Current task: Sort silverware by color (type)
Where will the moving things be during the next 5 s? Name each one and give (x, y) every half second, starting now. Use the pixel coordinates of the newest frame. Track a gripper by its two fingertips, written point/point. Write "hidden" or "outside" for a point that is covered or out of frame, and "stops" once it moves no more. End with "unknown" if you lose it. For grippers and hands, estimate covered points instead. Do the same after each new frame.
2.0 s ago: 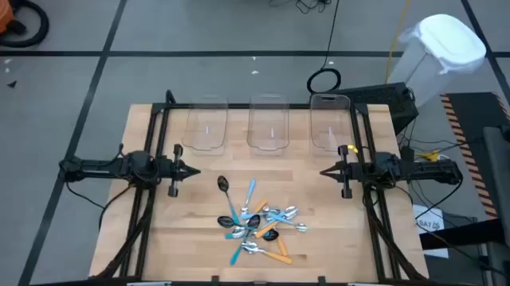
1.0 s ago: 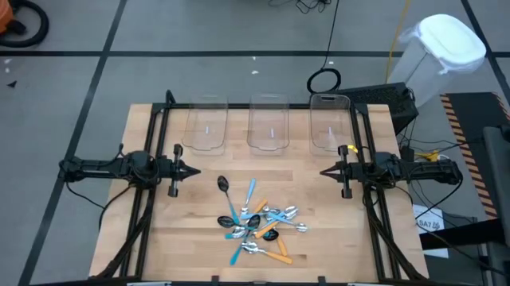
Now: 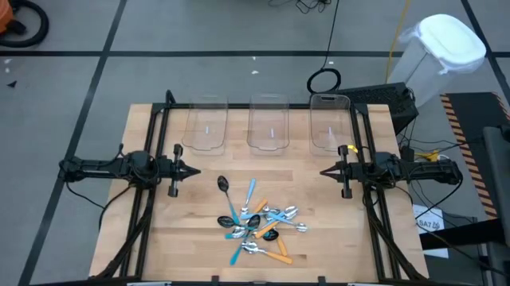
robot's left gripper: (201, 173)/(201, 173) (201, 173)/(201, 173) (201, 173)/(201, 173) (201, 172)/(201, 172) (201, 172)/(201, 172) (201, 172)/(201, 172) (201, 172)/(201, 172) (201, 172)/(201, 172) (201, 168)/(201, 168) (201, 165)/(201, 165) (200, 162)/(200, 162)
robot's right gripper: (319, 175)/(319, 175) (319, 175)/(319, 175) (319, 175)/(319, 175) (321, 175)/(321, 174) (317, 171)/(317, 171) (312, 169)/(312, 169) (311, 167)/(311, 167) (308, 162)/(308, 162) (297, 179)/(297, 179) (294, 195)/(294, 195) (293, 208)/(293, 208)

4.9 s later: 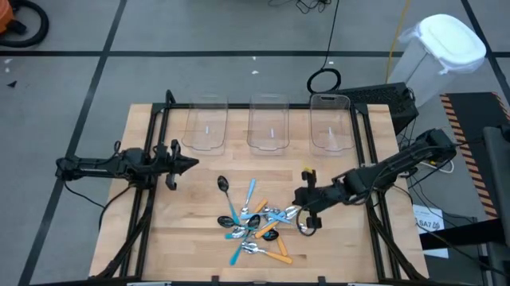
robot's left gripper: (200, 162)/(200, 162) (213, 170)/(213, 170) (240, 198)/(240, 198) (251, 206)/(251, 206) (251, 209)/(251, 209) (251, 209)/(251, 209) (251, 209)/(251, 209) (257, 210)/(257, 210) (264, 213)/(264, 213) (268, 235)/(268, 235) (266, 232)/(266, 232)
robot's right gripper: (293, 204)/(293, 204) (294, 217)/(294, 217) (292, 221)/(292, 221) (294, 225)/(294, 225) (293, 226)/(292, 223) (291, 225)/(291, 219) (292, 225)/(292, 219) (292, 223)/(292, 220) (292, 221)/(292, 220) (297, 223)/(296, 222) (296, 223)/(296, 222)

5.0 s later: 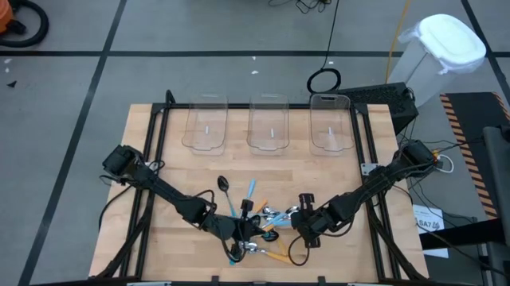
small spoon with light blue handle: (294, 223) (296, 218) (300, 211) (304, 203) (304, 193) (301, 182) (299, 172) (293, 172) (288, 173) (284, 175) (281, 177)
robot's left gripper: (266, 232)/(266, 232) (266, 230)/(266, 230) (267, 230)/(267, 230) (267, 230)/(267, 230) (269, 225)/(269, 225) (277, 206)/(277, 208) (283, 180)/(285, 187) (286, 171)/(290, 186) (286, 170)/(291, 185) (287, 171)/(291, 185) (288, 175)/(289, 179)
robot's right gripper: (296, 223)/(296, 222) (298, 219)/(298, 218) (301, 210)/(301, 209) (304, 204)/(304, 203) (303, 193)/(303, 191) (298, 180)/(298, 179) (296, 170)/(296, 169) (290, 168)/(290, 167) (283, 171)/(283, 170) (279, 172)/(279, 171) (278, 172)/(279, 171)

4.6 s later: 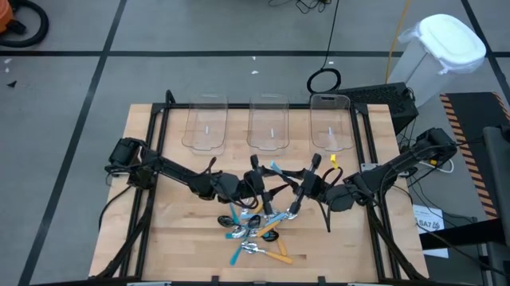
small spoon with light blue handle: (283, 175) (280, 177) (278, 180) (276, 181) (280, 178) (281, 177) (281, 177) (282, 176) (286, 172) (296, 159) (308, 140)
robot's left gripper: (287, 172)/(290, 184) (288, 175)/(289, 178) (288, 176)/(289, 176) (289, 175)/(289, 175) (288, 173)/(288, 173) (288, 174)/(288, 174) (287, 174)/(288, 174) (287, 172)/(288, 175) (286, 170)/(289, 180) stops
robot's right gripper: (279, 172)/(279, 171) (278, 173)/(279, 171) (280, 174)/(282, 172) (279, 176)/(285, 166) (276, 181)/(280, 171) (278, 177)/(281, 171) (279, 174)/(280, 172) (280, 172)/(281, 170) (283, 168)/(285, 166) (295, 154)/(296, 151) (306, 135)/(307, 133)

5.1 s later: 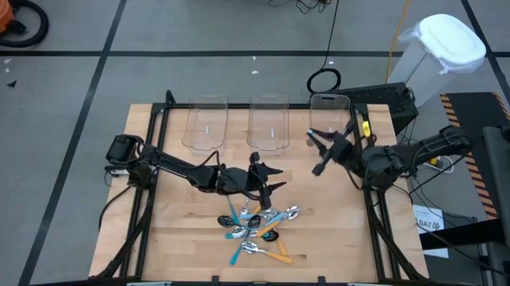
small spoon with light blue handle: (310, 137) (315, 127) (320, 116) (324, 112) (326, 116) (328, 120) (330, 124) (333, 127) stops
robot's right gripper: (309, 131)/(310, 128) (317, 116)/(319, 114) (319, 107)/(321, 105) (320, 103)/(322, 101) (320, 101)/(321, 99) (321, 105)/(322, 103) (327, 106)/(329, 105) (329, 110)/(331, 109) (330, 115)/(332, 114) (326, 117)/(328, 116) (328, 115)/(332, 113)

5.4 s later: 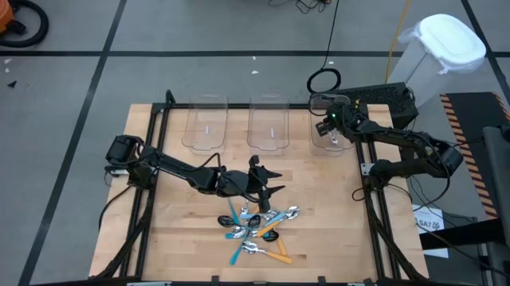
robot's left gripper: (282, 175)/(285, 186) (281, 176)/(283, 186) (275, 177)/(277, 187) (268, 178)/(271, 188) (265, 184)/(268, 194) (256, 190)/(258, 200) (253, 198)/(255, 208) (249, 203)/(250, 213) (244, 204)/(245, 214) (247, 207)/(248, 217) (247, 210)/(248, 220)
robot's right gripper: (328, 116)/(336, 112) (328, 120)/(336, 116) (315, 139)/(321, 134) (307, 171)/(311, 164) (301, 198)/(302, 189) (296, 208)/(296, 198) (290, 213)/(290, 202) stops

